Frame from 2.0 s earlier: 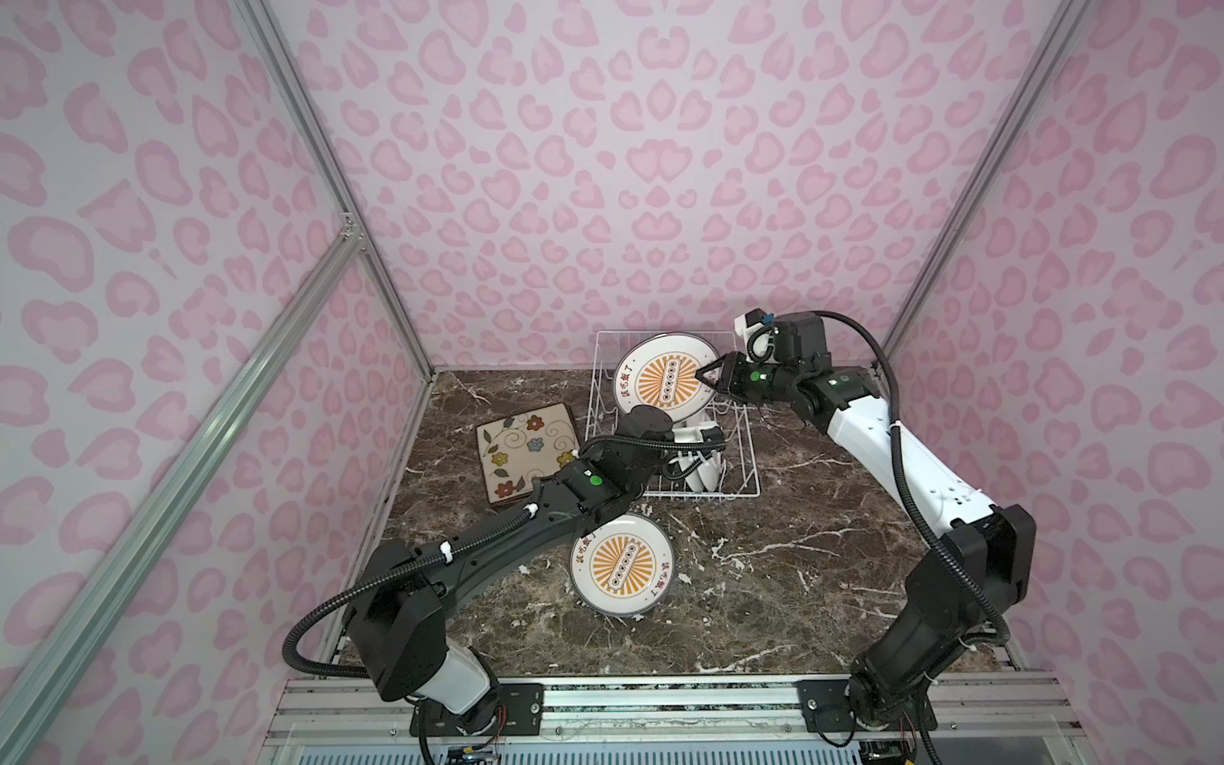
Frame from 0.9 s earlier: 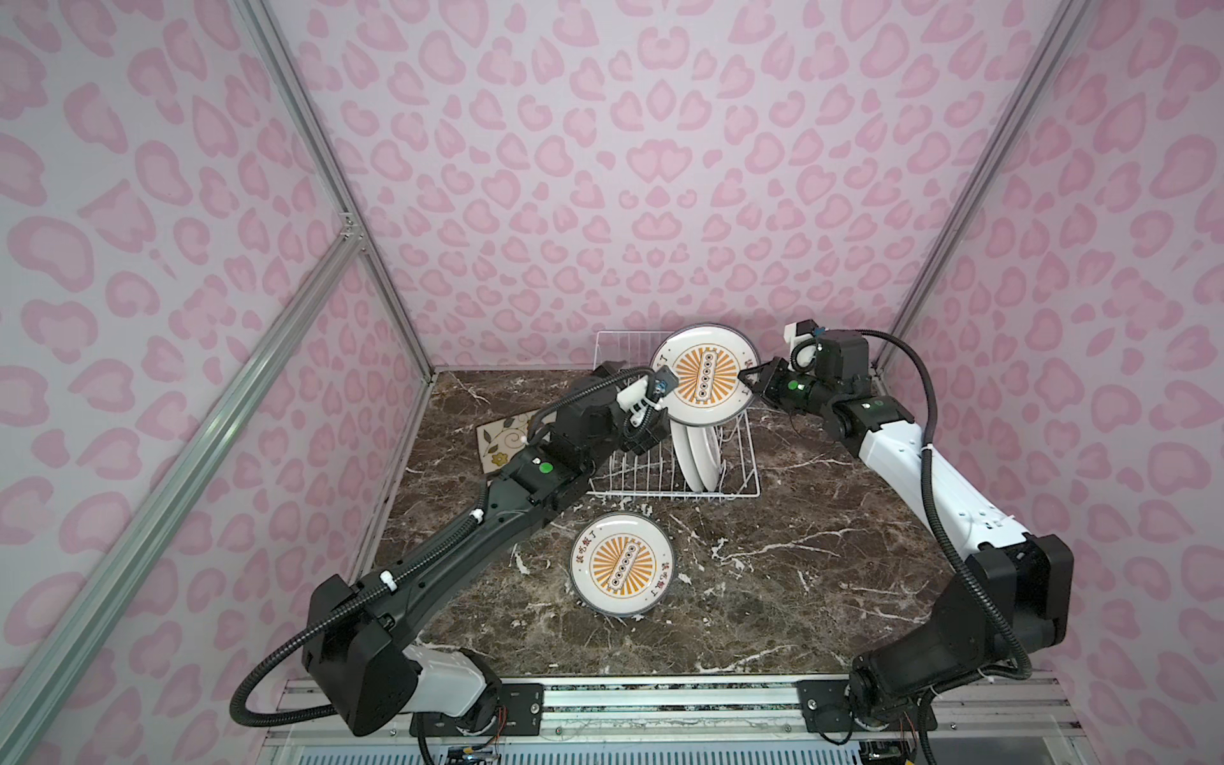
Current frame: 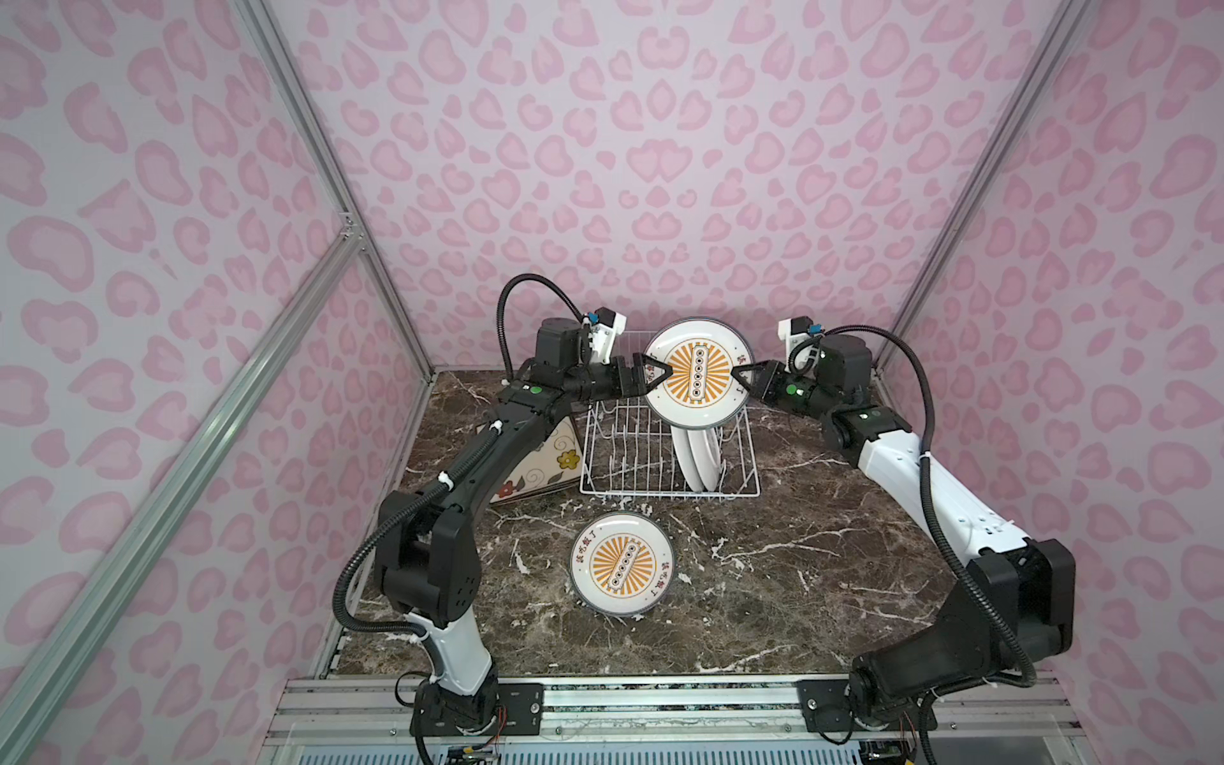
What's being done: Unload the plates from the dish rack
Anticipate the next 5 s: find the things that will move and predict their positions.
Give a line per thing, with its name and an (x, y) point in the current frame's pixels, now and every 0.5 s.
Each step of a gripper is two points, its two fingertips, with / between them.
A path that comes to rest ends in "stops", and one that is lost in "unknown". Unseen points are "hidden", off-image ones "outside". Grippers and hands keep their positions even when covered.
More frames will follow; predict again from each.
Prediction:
plate with orange sunburst pattern: (696, 373) (692, 373) (690, 371) (680, 370) (651, 372) (616, 429) (599, 511) (599, 550) (607, 562) stops
robot's left gripper: (644, 377)/(672, 371) (658, 382)/(672, 376) (663, 383)/(666, 382) (655, 379)/(657, 378) (623, 385)/(626, 383) (588, 445)/(591, 443) (569, 529)/(572, 526) (571, 575)/(574, 572) (584, 576)/(586, 573) (582, 584)/(598, 566) (568, 586)/(602, 555)
robot's right gripper: (734, 370)/(735, 371) (727, 372)/(729, 372) (726, 368)/(727, 369) (725, 365)/(740, 370) (712, 386)/(750, 375) (697, 427)/(733, 392) (695, 436)/(731, 397) stops

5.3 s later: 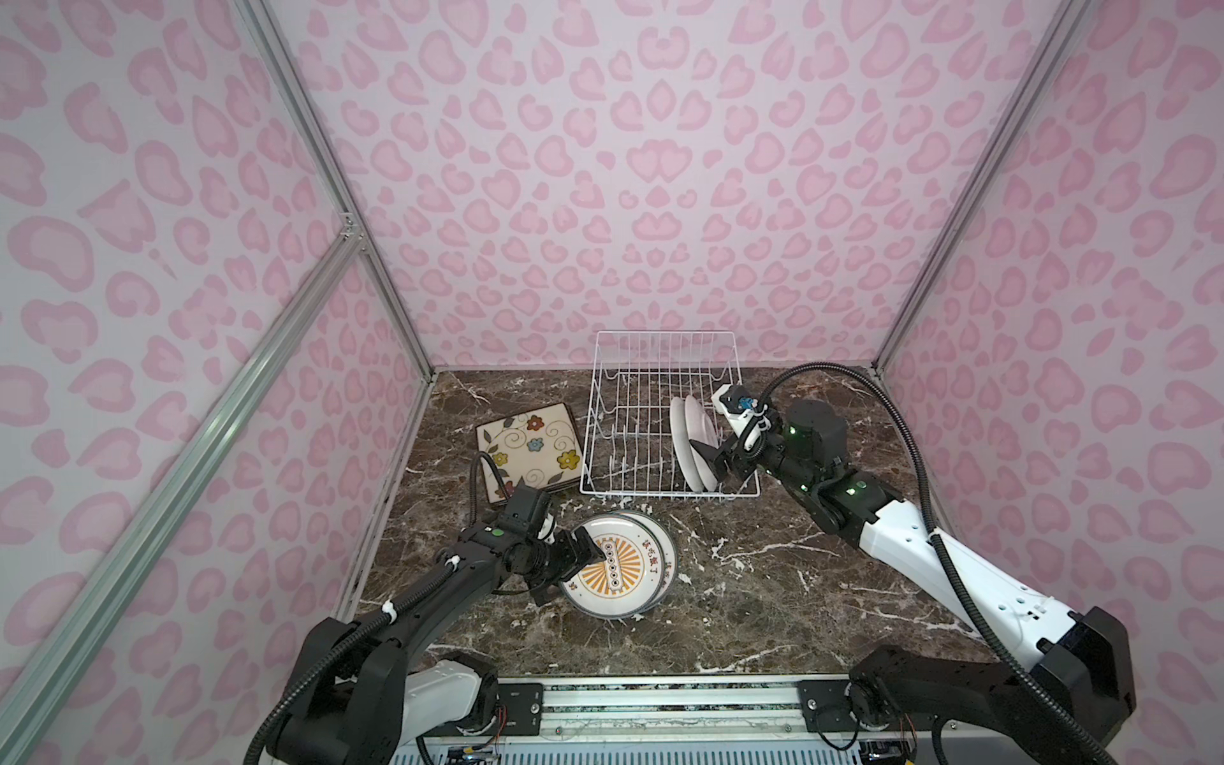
robot's left gripper: (568, 589)/(604, 559) (576, 581)/(612, 552) (565, 575)/(606, 550) (570, 493)/(613, 478) (606, 442)/(644, 432) (644, 428)/(675, 421) (659, 429)/(680, 423) (675, 427)/(685, 424) (695, 427)/(698, 425) (699, 423)/(701, 422) (695, 417)/(698, 415)
robot's right gripper: (691, 441)/(729, 403) (691, 441)/(729, 403) (692, 444)/(730, 406) (698, 439)/(738, 402) (729, 429)/(777, 400) (734, 440)/(780, 415) (722, 455)/(762, 428) (722, 455)/(761, 428) (727, 450)/(768, 424) stops

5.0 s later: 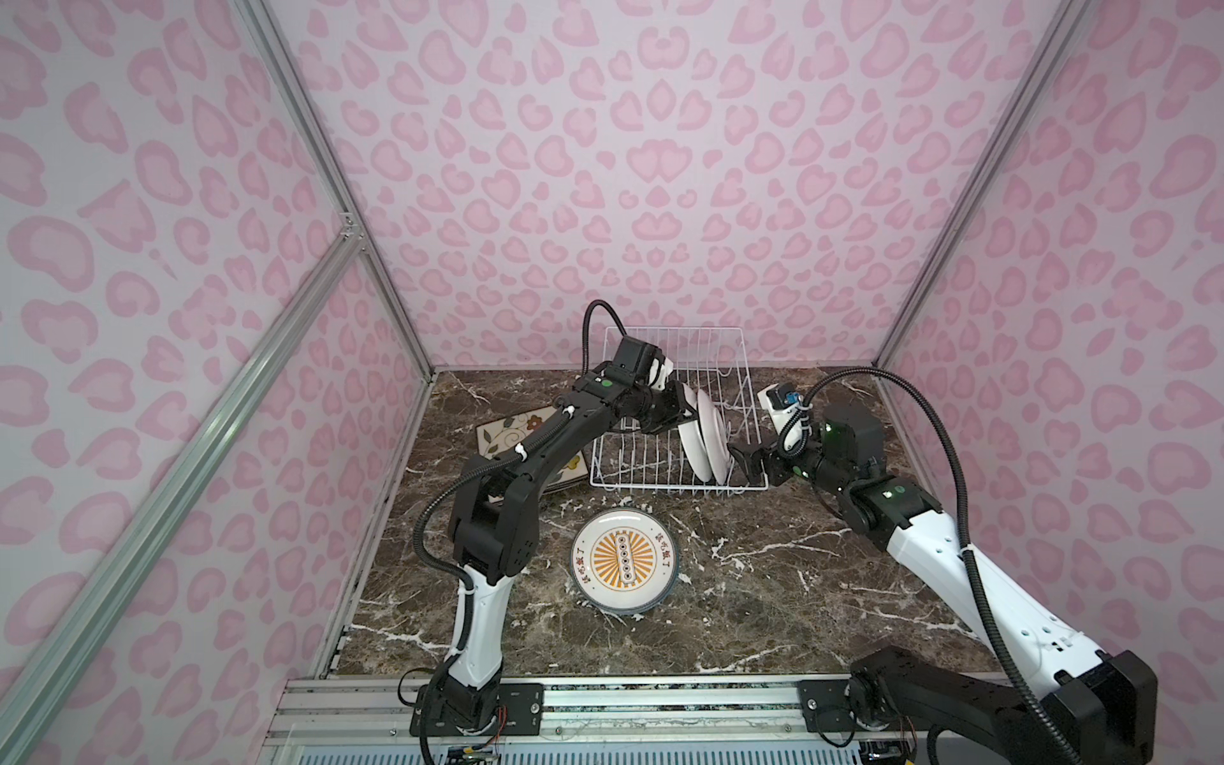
white plate with dark green rim: (692, 434) (687, 428) (675, 423) (675, 419) (664, 402) (651, 379) (631, 368) (628, 369) (635, 377) (650, 388) (663, 390)
robot's left gripper: (695, 417)/(698, 416) (689, 412)/(692, 411) (676, 410)/(679, 408) (672, 403)/(674, 401) (659, 387)/(662, 385) (651, 372)/(654, 370) (631, 370)/(635, 370) (627, 383)/(631, 386) (635, 401)/(637, 404) (655, 416)/(657, 420) (671, 419)/(672, 423)
robot's right gripper: (729, 445)/(771, 419) (729, 435)/(771, 411) (729, 419)/(774, 401) (734, 411)/(780, 396) (735, 408)/(782, 394) (739, 397)/(785, 387) (735, 381)/(776, 377) (724, 371)/(759, 371) (710, 371)/(739, 374) (708, 371)/(733, 377) (704, 380)/(723, 387)

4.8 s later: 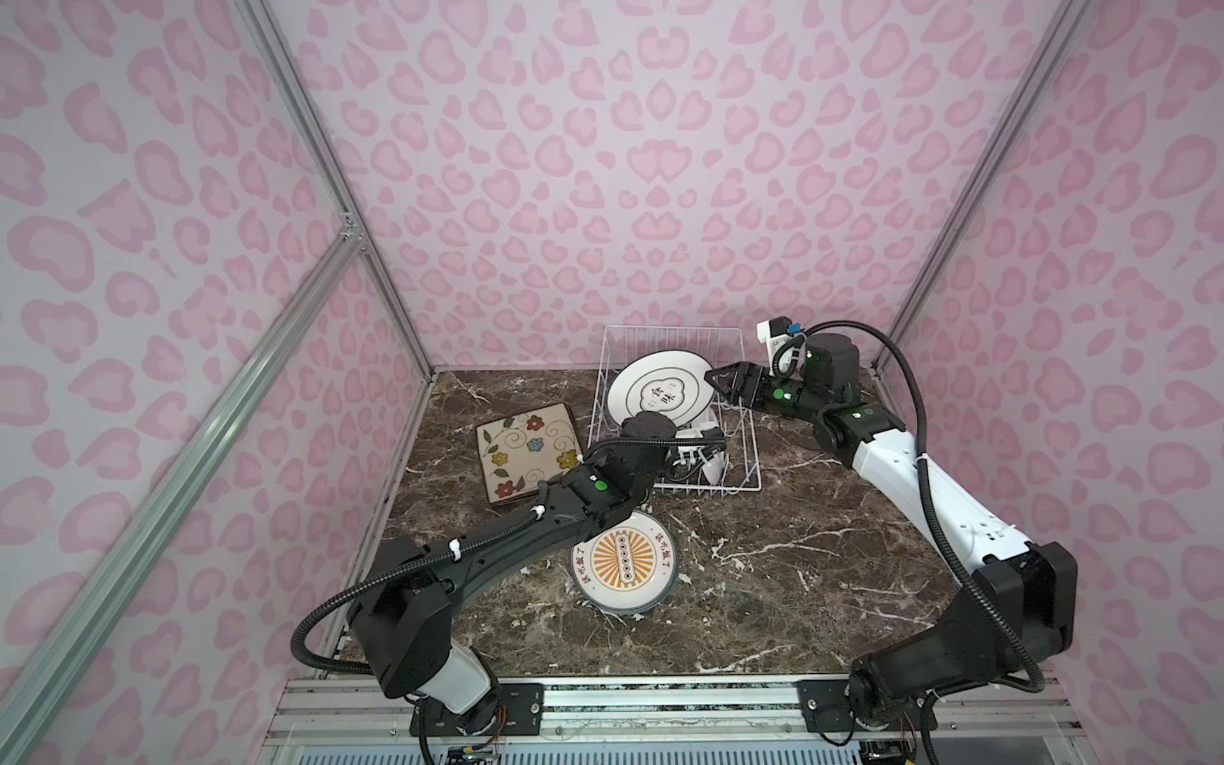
white plate with dark green rim: (660, 390) (668, 390) (675, 390) (675, 388) (681, 385) (697, 382) (695, 386) (689, 385) (681, 386) (676, 383) (665, 397)
robot's left gripper: (663, 417)/(664, 421) (677, 420)/(678, 424) (679, 417)/(679, 421) (679, 416)/(680, 425) (657, 386)/(679, 428) (629, 367)/(674, 401) (607, 355)/(646, 360) (625, 379)/(651, 368) (639, 388)/(652, 381) (644, 391)/(648, 388) (643, 392)/(645, 391)
robot's right gripper: (707, 375)/(728, 382) (703, 382)/(718, 390) (703, 381)/(712, 387) (709, 381)/(711, 383) (714, 379)/(716, 380) (729, 379)/(730, 380) (731, 379)/(733, 381) (724, 375)/(725, 376) (714, 377)/(715, 378) stops

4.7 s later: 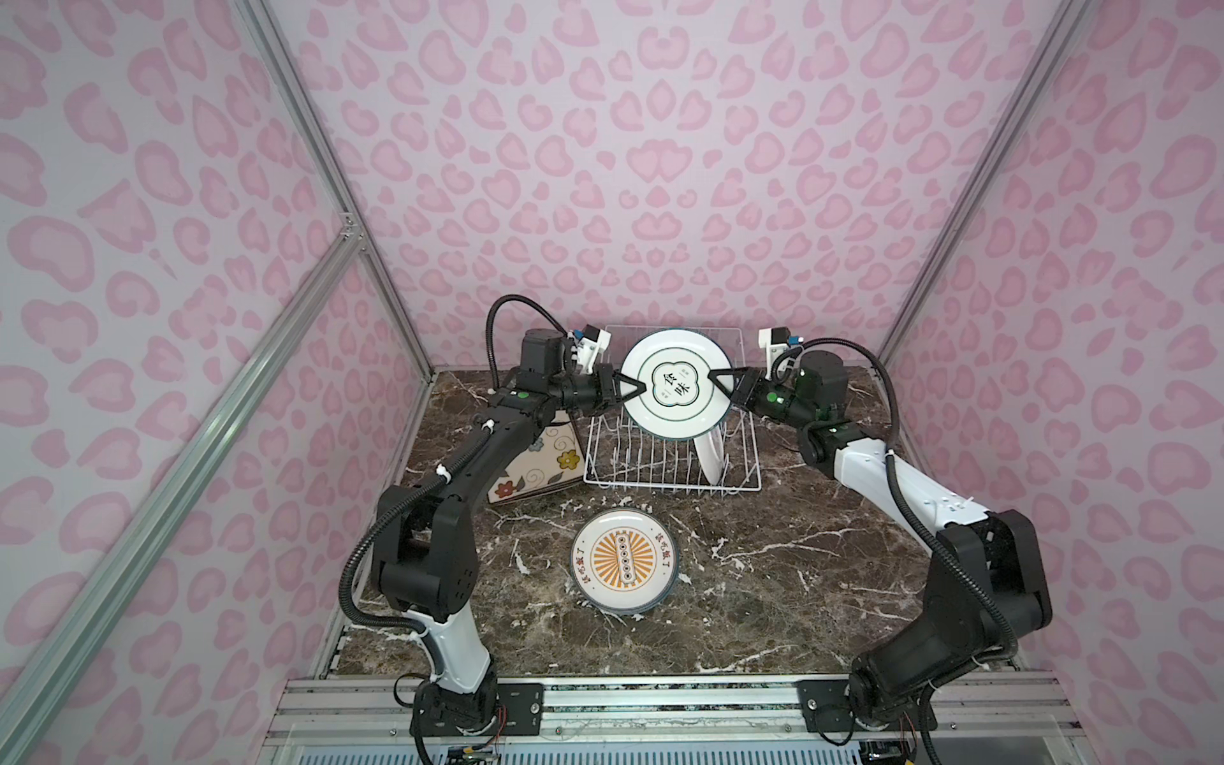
white plate with dark green rim: (675, 382) (658, 406) (640, 429) (624, 488) (617, 547) (619, 561) (621, 558) (620, 560) (622, 559) stops
robot's left gripper: (645, 390)/(647, 389) (638, 390)/(640, 389) (609, 425)/(612, 423) (586, 491)/(589, 489) (577, 557)/(580, 555) (585, 562)/(588, 560) (581, 567)/(597, 555) (565, 570)/(601, 547) (571, 569)/(606, 546) (578, 563)/(614, 542) (567, 552)/(607, 533)
robot's right gripper: (709, 374)/(710, 375) (716, 368)/(738, 375) (715, 403)/(752, 388) (702, 466)/(732, 419) (699, 499)/(719, 446) (686, 497)/(705, 444) stops

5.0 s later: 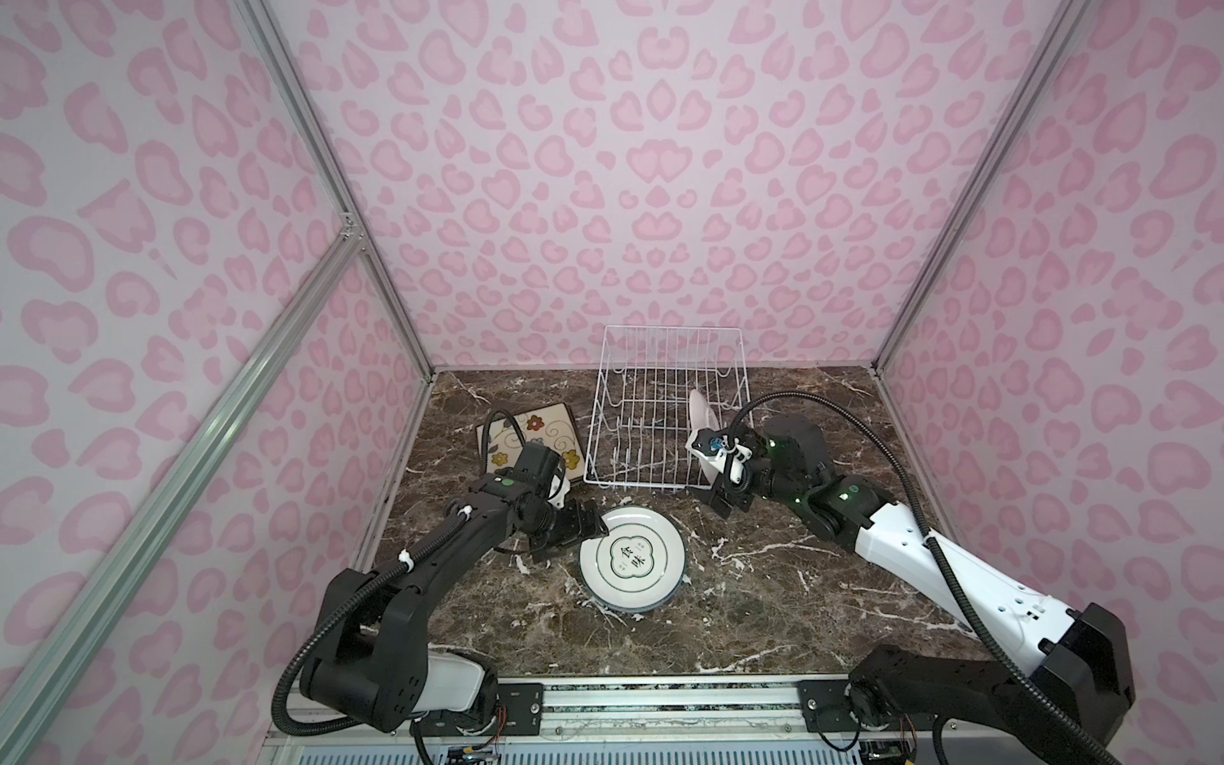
white plate: (706, 438) (706, 438) (706, 438) (706, 438) (706, 438) (706, 438) (709, 435) (713, 433) (716, 429) (719, 421) (708, 407)
robot's left gripper: (567, 552)/(607, 533) (569, 469)/(611, 458) (609, 416)/(647, 407) (663, 407)/(696, 400) (687, 431)/(716, 426) (695, 427)/(716, 425) (705, 430)/(712, 429) (708, 433)/(712, 432) (721, 423)/(725, 421) (720, 412)/(724, 411) (713, 403)/(717, 402)
robot's right gripper: (687, 487)/(711, 438) (699, 457)/(735, 417) (739, 430)/(784, 407) (758, 432)/(806, 417) (763, 430)/(812, 419) (762, 430)/(811, 419) (762, 430)/(811, 419) (763, 426)/(812, 415) (762, 423)/(812, 412) stops

